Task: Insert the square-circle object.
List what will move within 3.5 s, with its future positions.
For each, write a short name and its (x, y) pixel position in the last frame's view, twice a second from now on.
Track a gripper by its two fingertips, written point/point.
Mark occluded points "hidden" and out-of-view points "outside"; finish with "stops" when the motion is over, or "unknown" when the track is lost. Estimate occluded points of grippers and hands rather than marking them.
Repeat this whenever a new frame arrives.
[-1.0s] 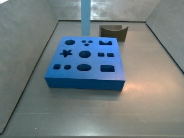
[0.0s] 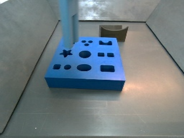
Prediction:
light blue square-circle peg: (69, 19) (65, 22) (60, 26) (62, 31) (59, 35) (55, 40) (57, 45) (59, 48)
robot gripper: outside outside (60, 16)/(58, 11) (58, 24)/(60, 19) (54, 27)/(57, 22) (49, 33)/(53, 28) (53, 38)/(55, 33) (55, 41)/(57, 37)

